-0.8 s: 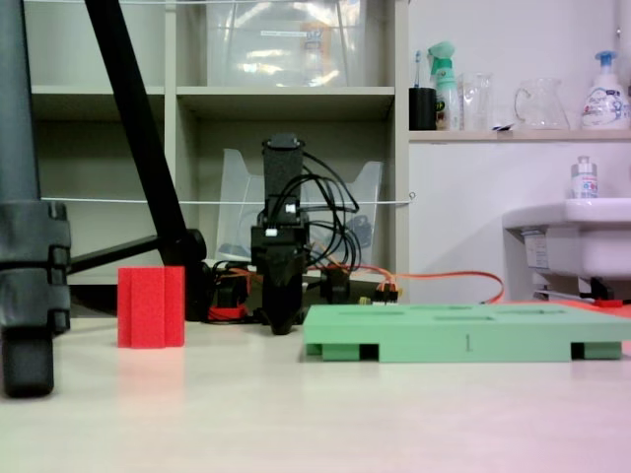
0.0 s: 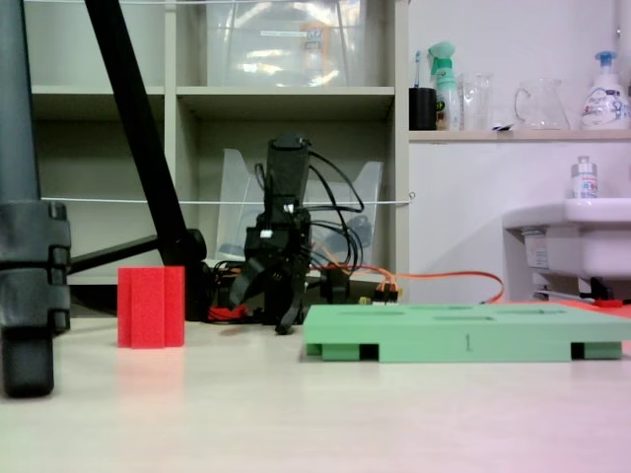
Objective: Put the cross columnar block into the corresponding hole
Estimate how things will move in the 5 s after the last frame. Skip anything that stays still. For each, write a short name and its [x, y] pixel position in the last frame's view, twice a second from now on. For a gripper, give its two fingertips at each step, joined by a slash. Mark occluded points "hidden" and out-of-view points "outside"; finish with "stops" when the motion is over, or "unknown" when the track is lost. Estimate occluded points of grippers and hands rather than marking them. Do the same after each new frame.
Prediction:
red cross-shaped block: [151, 306] [151, 306] [151, 306] [151, 306] [151, 306] [151, 306] [151, 306] [150, 306] [149, 306] [208, 243] [358, 242]
gripper: [242, 328]/[276, 341] [224, 335]/[256, 338] [178, 214]/[226, 219] [146, 224]/[210, 229] [157, 232]/[210, 232] [163, 223]/[211, 225] [118, 255]/[185, 255] [105, 281]/[175, 283] [114, 306]/[175, 304] [181, 229]/[235, 230] [357, 225]/[410, 217]

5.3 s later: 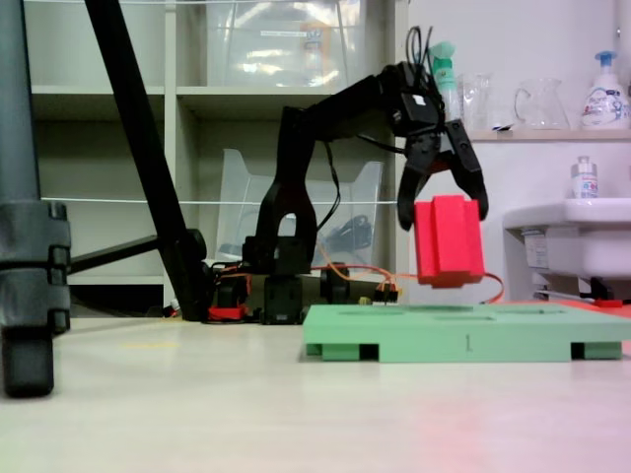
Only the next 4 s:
red cross-shaped block: [449, 241] [512, 252] [524, 270] [527, 289] [530, 305] stops
gripper: [416, 232]/[468, 218] [481, 239]/[530, 220] [490, 262]/[540, 242] [496, 284]/[547, 265] [490, 256]/[547, 231] [283, 73]/[314, 115] [231, 234]/[244, 272] [265, 311]/[272, 340] [266, 312]/[272, 340]

